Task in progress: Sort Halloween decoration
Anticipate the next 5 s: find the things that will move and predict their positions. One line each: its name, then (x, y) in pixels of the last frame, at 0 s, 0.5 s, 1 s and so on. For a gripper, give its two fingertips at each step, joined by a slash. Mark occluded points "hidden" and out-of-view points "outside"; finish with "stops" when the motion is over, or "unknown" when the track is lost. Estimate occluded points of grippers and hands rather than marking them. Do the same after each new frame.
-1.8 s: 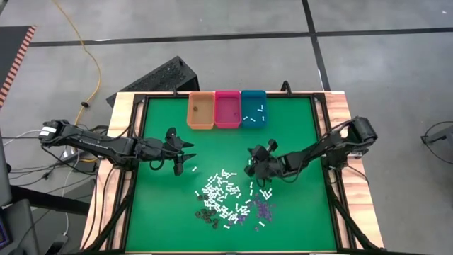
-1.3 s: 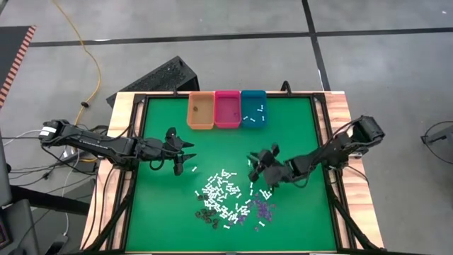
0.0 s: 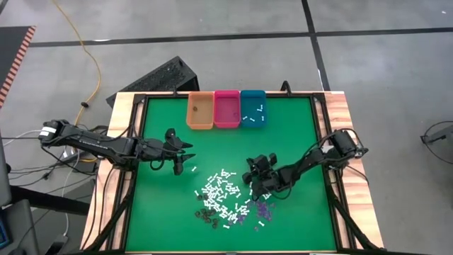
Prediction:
small white plastic bone: hidden (248, 159) hidden (246, 159) hidden hidden (224, 170) stops
robot's right gripper: (249, 161)/(249, 161) (249, 140)/(250, 140) (246, 138)/(248, 135) (244, 156)/(250, 151) (250, 158)/(251, 158) (248, 153)/(248, 153) (242, 139)/(243, 138) (255, 183)/(257, 178) (270, 195)/(271, 188) stops

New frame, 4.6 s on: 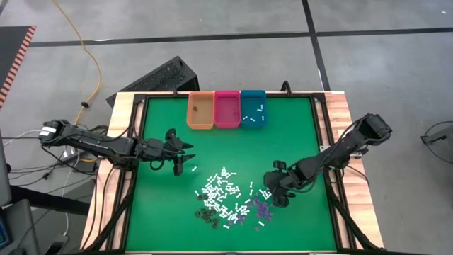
robot's right gripper: (269, 192)/(269, 184) (270, 194)/(270, 186) (262, 183)/(263, 175) (264, 179)/(265, 172) (275, 170)/(280, 165) (273, 174)/(279, 170) (273, 176)/(279, 172) (275, 175)/(276, 175) (273, 174)/(273, 174) (259, 150)/(259, 150) (258, 111)/(259, 110)

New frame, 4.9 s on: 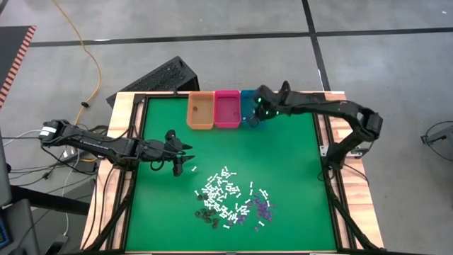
robot's right gripper: (256, 114)/(256, 113) (253, 115)/(256, 113) (250, 115)/(253, 111) (257, 165)/(260, 161) (256, 185)/(260, 181) (252, 184)/(257, 181) (249, 186)/(254, 184) (248, 184)/(253, 182) (249, 186)/(255, 184) (254, 187)/(256, 185) (254, 186)/(255, 186)

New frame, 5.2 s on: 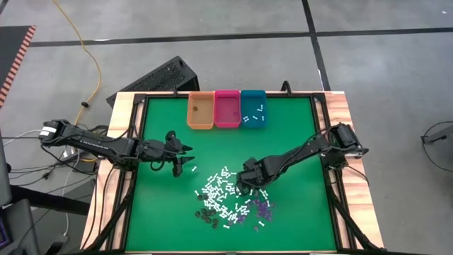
robot's right gripper: (253, 182)/(253, 182) (251, 151)/(251, 151) (258, 108)/(259, 108) (253, 109)/(258, 105) (238, 155)/(238, 148) (230, 169)/(230, 163) (232, 175)/(232, 169) (233, 177)/(233, 171) (232, 175)/(232, 171) (233, 174)/(233, 174) (235, 169)/(235, 168)

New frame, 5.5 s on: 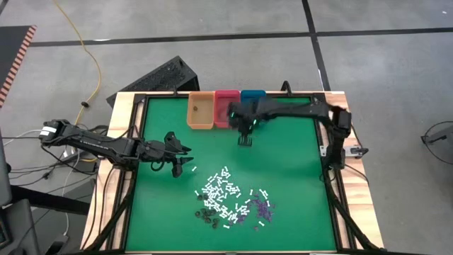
robot's right gripper: (242, 128)/(242, 128) (254, 106)/(255, 104) (237, 130)/(239, 126) (230, 156)/(233, 153) (226, 163)/(229, 160) (223, 170)/(226, 167) (224, 170)/(229, 165) (225, 171)/(230, 166) (228, 170)/(230, 167) (229, 168)/(229, 168) (236, 150)/(236, 150)

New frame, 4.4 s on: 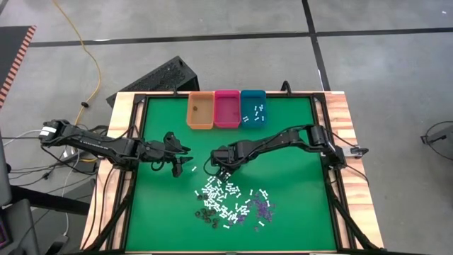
small white plastic bone: hidden hidden (237, 149) hidden hidden hidden hidden hidden hidden hidden (255, 112)
robot's right gripper: (229, 169)/(229, 169) (234, 157)/(234, 157) (240, 135)/(241, 133) (238, 156)/(236, 150) (239, 152)/(237, 146) (241, 154)/(240, 151) (241, 152)/(241, 152) (241, 137)/(241, 137) (252, 105)/(252, 104) (254, 108)/(255, 103) (224, 133)/(224, 127)

